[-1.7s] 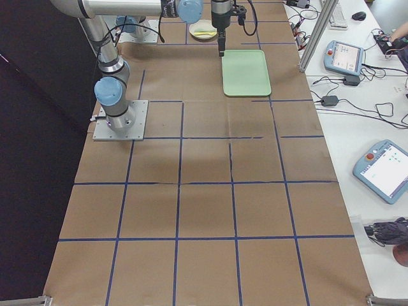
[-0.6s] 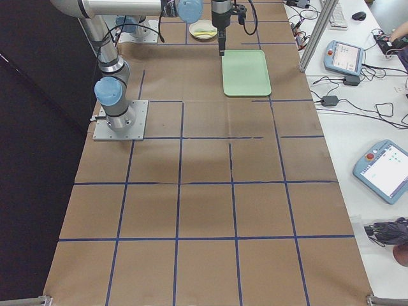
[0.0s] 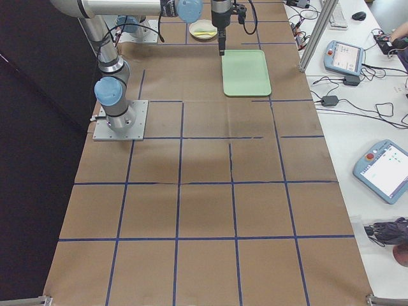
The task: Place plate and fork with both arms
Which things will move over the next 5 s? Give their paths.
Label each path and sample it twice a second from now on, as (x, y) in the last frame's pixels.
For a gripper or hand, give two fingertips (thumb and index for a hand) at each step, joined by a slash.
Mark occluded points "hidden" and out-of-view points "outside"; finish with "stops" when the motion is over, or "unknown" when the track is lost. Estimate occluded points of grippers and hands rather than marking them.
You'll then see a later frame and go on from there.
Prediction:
white round plate: (203, 29) (203, 29) (203, 29) (203, 29) (203, 29) (203, 29) (203, 29) (205, 29) (207, 29) (219, 37) (245, 55)
yellow plastic fork: (205, 33) (205, 33) (205, 33) (205, 33) (205, 33) (205, 33) (205, 33) (206, 33) (207, 33) (220, 41) (246, 59)
pale green spoon: (204, 29) (204, 29) (204, 29) (204, 29) (204, 29) (204, 29) (204, 29) (205, 29) (207, 29) (220, 37) (245, 55)
right gripper: outside outside outside (206, 11)/(206, 9) (207, 20)/(207, 17) (206, 23)/(206, 20) (206, 23)/(206, 21) (207, 23)/(207, 21) (209, 22)/(209, 21) (221, 30)/(221, 28) (246, 47)/(246, 45)

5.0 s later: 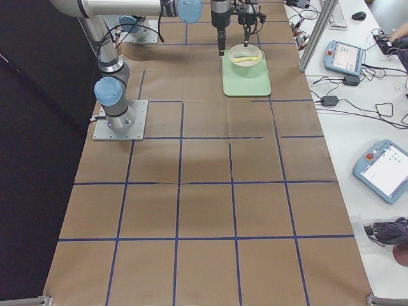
white round plate: (245, 55) (249, 66) (249, 68) stops
yellow plastic fork: (246, 59) (250, 69) (251, 72) stops
pale green spoon: (245, 55) (249, 66) stops
left gripper: (222, 56)/(222, 54) (222, 56)/(222, 54) (222, 56)/(222, 54) (222, 56)/(222, 54) (230, 55)/(229, 52) (242, 53)/(242, 50) (251, 55)/(251, 51) (252, 63)/(252, 60) (253, 72)/(253, 68) (251, 77)/(251, 73) (251, 77)/(251, 74)
right gripper: (246, 47)/(246, 45) (249, 59)/(249, 58) outside outside outside outside outside outside outside outside outside

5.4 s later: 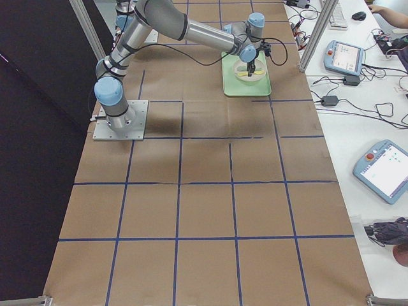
yellow plastic fork: (251, 73) (251, 74) (251, 74) (251, 73) (251, 70) (251, 68) (252, 70) (252, 78) (251, 86) (251, 91) (251, 91)
left gripper: (250, 76)/(250, 74) (249, 76)/(249, 74) (249, 76)/(249, 74) (249, 75)/(249, 73) (249, 72)/(249, 70) (249, 69)/(249, 68) (250, 72)/(250, 70) (250, 81)/(250, 78) (249, 88)/(249, 86) (248, 90)/(248, 88) (248, 86)/(248, 83)
human hand: (372, 11)/(368, 6) (381, 14)/(377, 10) (391, 16)/(386, 13) (397, 18)/(392, 15) (399, 18)/(393, 15) stops

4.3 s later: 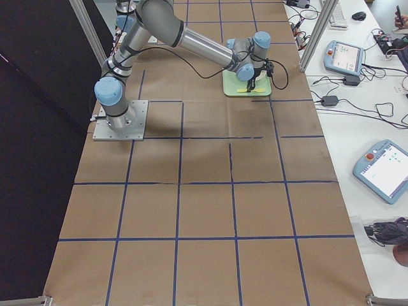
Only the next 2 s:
left gripper: (249, 92)/(249, 91) (248, 88)/(248, 85) (247, 83)/(247, 79) (242, 73)/(242, 69) (222, 60)/(222, 57)

